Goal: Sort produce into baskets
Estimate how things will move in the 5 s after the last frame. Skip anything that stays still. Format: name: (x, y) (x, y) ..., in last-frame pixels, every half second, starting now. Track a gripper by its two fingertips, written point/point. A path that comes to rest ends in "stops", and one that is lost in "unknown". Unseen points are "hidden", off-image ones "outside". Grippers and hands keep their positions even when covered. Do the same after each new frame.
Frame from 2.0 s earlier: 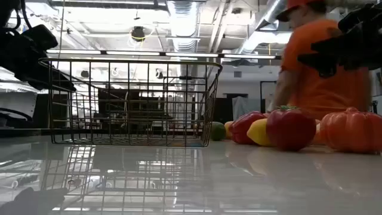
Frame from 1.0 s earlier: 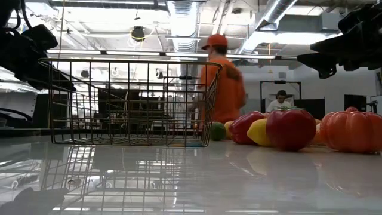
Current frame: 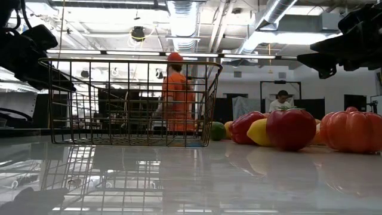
robot's left gripper: (76, 91)/(74, 87) (74, 93)/(79, 82) (75, 78)/(82, 71) (82, 59)/(86, 46) (84, 36)/(87, 23) (76, 42)/(80, 29) (78, 41)/(81, 28) (88, 20)/(87, 4) outside outside outside
robot's right gripper: (309, 52)/(296, 63) (309, 52)/(296, 63) (308, 53)/(296, 64) outside/(300, 22) (309, 3)/(300, 28) (311, 3)/(303, 27) (307, 8)/(300, 32) (298, 12)/(293, 37) (278, 6)/(280, 28) (268, 36)/(273, 54) (258, 77)/(259, 90)

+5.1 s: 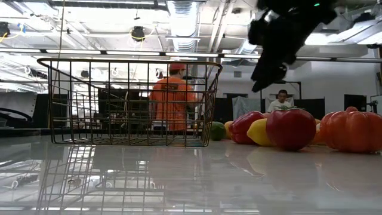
red bell pepper: (249, 128) (251, 128) (262, 125) (260, 107) (231, 99) (202, 92) (169, 94) (130, 110) (107, 120) stops
yellow lemon: (266, 133) (269, 133) (283, 133) (275, 133) (274, 132) (273, 132) (273, 132) (272, 132) (271, 132) (270, 132) (265, 127)
red tomato: (291, 128) (297, 128) (319, 128) (306, 128) (308, 129) stops
robot's right gripper: (252, 83)/(253, 94) (250, 113)/(242, 115) (263, 139)/(253, 137) (250, 97)/(248, 102) (213, 30)/(219, 51) (182, 17)/(188, 43) (185, 29)/(194, 55) (244, 71)/(244, 84) (275, 112)/(274, 117) (277, 130)/(275, 133) (272, 130)/(273, 133)

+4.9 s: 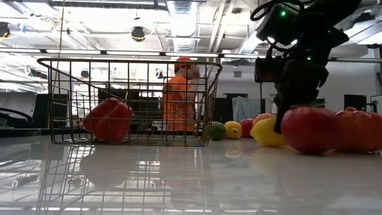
yellow lemon: (270, 133) (244, 105) (219, 88) (195, 71) (187, 124) (187, 128) stops
green lime: (216, 131) (216, 131) (216, 131) (216, 131) (216, 131) (216, 131) (218, 131) (219, 114) (216, 71) (196, 63) (186, 76)
robot's right gripper: (276, 133)/(276, 135) (245, 101)/(248, 106) (217, 78)/(225, 83) (188, 61)/(197, 69) (191, 68)/(202, 77) (221, 100)/(230, 106) (211, 118)/(220, 121) (216, 135)/(223, 137) (212, 71)/(222, 78) (180, 65)/(189, 73) (176, 69)/(184, 77)

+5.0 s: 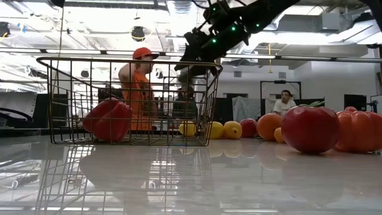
green lime: (186, 76) (189, 130) stops
golden yellow lemon: (232, 130) (232, 130) (232, 130) (240, 131) (243, 130) (230, 111) (207, 80) (173, 91) (139, 123) (133, 127) (131, 127)
robot's right gripper: (176, 69)/(184, 77) (202, 90)/(214, 96) (219, 113)/(230, 116) (229, 128)/(240, 130) (233, 130)/(241, 131) (219, 107)/(227, 109) (194, 69)/(202, 74) (183, 58)/(193, 65) (189, 67)/(201, 75) (213, 100)/(223, 105) (210, 110)/(220, 115)

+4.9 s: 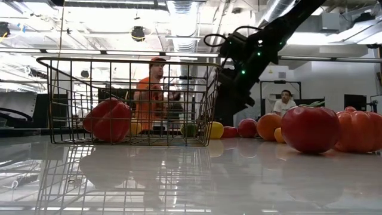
yellow lemon: (214, 130) (215, 130) (214, 130) (219, 96) (211, 85) (182, 106) (153, 128) stops
orange fruit: (271, 127) (271, 127) (271, 127) (271, 127) (271, 127) (271, 127) (271, 127) (271, 127) (269, 127) (266, 128) (258, 119)
robot's right gripper: (212, 113)/(224, 118) (204, 120)/(215, 124) (210, 130)/(218, 132) (226, 117)/(234, 118) (197, 53)/(206, 65) (180, 64)/(192, 79) (232, 92)/(243, 96) (268, 104)/(279, 104) (266, 98)/(280, 100) (268, 116)/(285, 118) (258, 132)/(274, 133)

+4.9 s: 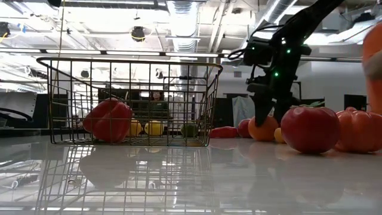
orange fruit: (263, 128) (236, 86) (202, 68) (185, 67) (181, 62) (174, 53) (170, 47) (171, 46) (173, 43) (173, 60) (172, 92)
robot's left gripper: outside outside outside outside outside (115, 10)/outside (144, 37)/(151, 27) (165, 42)/(171, 33) (162, 59)/(169, 53) (151, 43)/(158, 36) (146, 28)/(152, 19)
robot's right gripper: (259, 131)/(276, 132) (241, 97)/(255, 106) (189, 53)/(202, 70) (177, 64)/(191, 77) (182, 61)/(195, 72) (168, 49)/(179, 52) (167, 48)/(179, 51) (167, 48)/(178, 52) (169, 55)/(179, 57) (166, 45)/(177, 48) (183, 61)/(193, 64)

